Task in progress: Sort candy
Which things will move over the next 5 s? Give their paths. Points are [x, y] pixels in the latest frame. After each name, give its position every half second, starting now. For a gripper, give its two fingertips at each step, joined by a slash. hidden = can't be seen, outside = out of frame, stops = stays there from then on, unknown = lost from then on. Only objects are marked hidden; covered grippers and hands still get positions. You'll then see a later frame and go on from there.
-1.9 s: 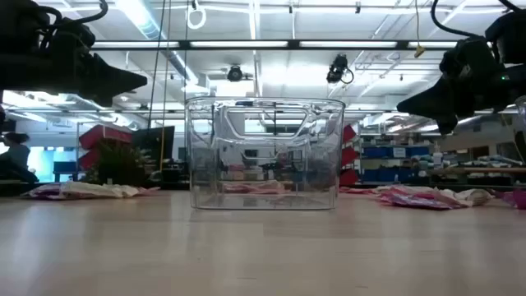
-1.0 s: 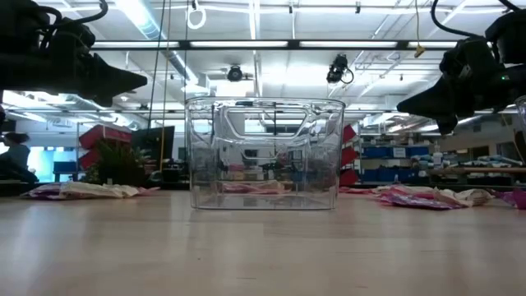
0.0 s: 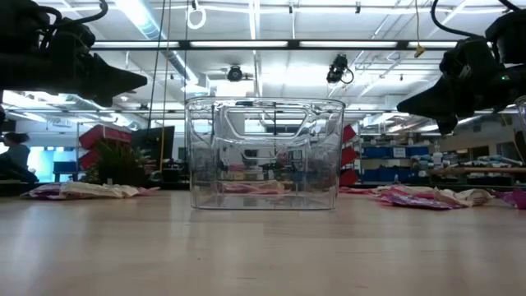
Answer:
clear plastic bin: [524, 123] [524, 123] [524, 123] [524, 123] [524, 123] [524, 123] [524, 123] [524, 123] [515, 147] [512, 154] [511, 154]
robot's right gripper: [398, 109]/[398, 109] [397, 55]/[397, 55] [386, 87]/[386, 88] [410, 127]/[409, 130] [442, 166]/[430, 169] [458, 198]/[446, 196] [417, 162]/[415, 163] [450, 181]/[438, 180] [424, 174]/[413, 173] [429, 170]/[416, 169] [448, 192]/[431, 192]

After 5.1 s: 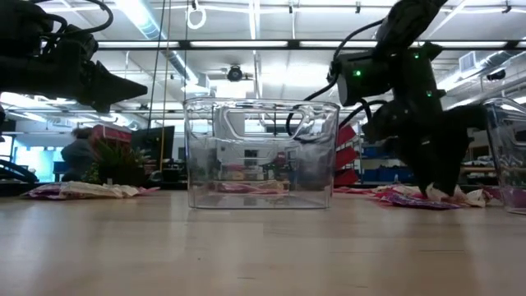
cream and red candy packet: [441, 195] [428, 194] [415, 193] [413, 186] [413, 176] [419, 151] [444, 81] hidden [509, 145] [510, 151] [510, 196]
robot's right gripper: [446, 195]/[430, 195] [424, 174]/[411, 174] [427, 181]/[411, 182] [433, 190]/[418, 190] [435, 201]/[425, 201] [407, 145]/[403, 146] [488, 83]/[481, 87] outside outside outside outside

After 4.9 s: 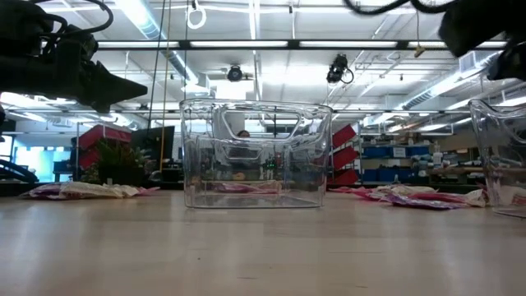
cream candy packet: [472, 197] [472, 197] [472, 197] [472, 197] [472, 197] [472, 197] [472, 197] [472, 198] [452, 180] [427, 156] [444, 76]
robot's left gripper: [146, 93]/[146, 92] [146, 92]/[146, 92] [146, 92]/[146, 92] [146, 92]/[146, 92] [146, 97]/[146, 97] [147, 104]/[147, 104] stops
robot's right gripper: outside outside outside [508, 57]/[506, 59] [419, 106]/[412, 109] [441, 145]/[429, 152] [468, 177]/[453, 183] [486, 193]/[470, 198] [471, 195]/[470, 195] [427, 152]/[426, 152] [449, 75]/[448, 75]

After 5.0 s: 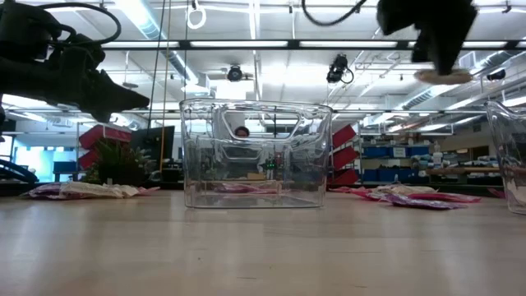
cream candy packet: [413, 191] [413, 191] [413, 191] [413, 191] [413, 191] [413, 191] [413, 191] [413, 191] [412, 186] [391, 131] hidden
robot's right gripper: [449, 75]/[448, 75] outside outside outside [433, 110]/[433, 113] [421, 159]/[418, 157] [432, 182]/[429, 179] [427, 187]/[426, 186] [425, 186]/[425, 186] [396, 128]/[396, 128] [470, 60]/[470, 60]

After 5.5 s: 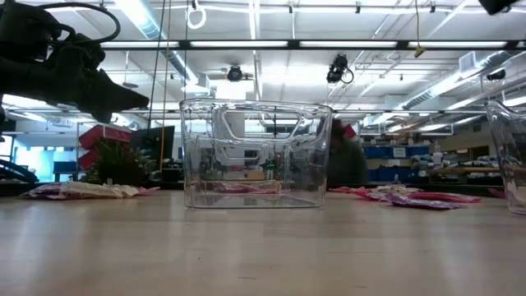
cream candy packet: [89, 189] [89, 189] [89, 189] [89, 189] [89, 189] [89, 189] [91, 189] [106, 161] [177, 82] [208, 33] [217, 21]
robot's left gripper: [147, 103]/[147, 103] [147, 100]/[147, 100] [157, 99]/[156, 98] [148, 100]/[148, 99] [107, 146]/[102, 142] [93, 179]/[84, 180] [84, 190]/[78, 192] [91, 162]/[91, 162] [177, 79]/[177, 79] [202, 35]/[202, 35] [221, 25]/[221, 24]
robot's right gripper: outside outside [479, 60]/[476, 73] [382, 78]/[382, 84] [374, 80]/[373, 86] [372, 79]/[371, 85] [369, 78]/[368, 83] [364, 66]/[363, 72] [286, 22]/[288, 35] [244, 3]/[248, 21] outside/[241, 8]

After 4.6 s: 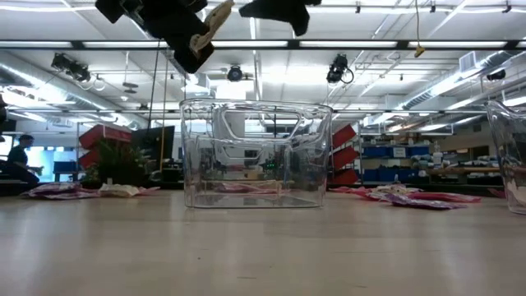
cream candy packet: [211, 25] [219, 20] [226, 14] [239, 6] hidden hidden hidden hidden hidden hidden hidden
robot's left gripper: [206, 33]/[206, 33] [223, 20]/[223, 20] [225, 19]/[224, 18] [234, 26]/[223, 9] [238, 29]/[225, 7] [236, 33]/[222, 10] [219, 61]/[207, 41] [183, 82]/[173, 69] [133, 112]/[124, 104] [130, 136]/[125, 133] [132, 167]/[126, 167]
robot's right gripper: outside/[243, 13] outside/[241, 7] outside outside outside [486, 9]/[486, 9] outside outside outside [459, 47]/[447, 63] [430, 46]/[419, 61]

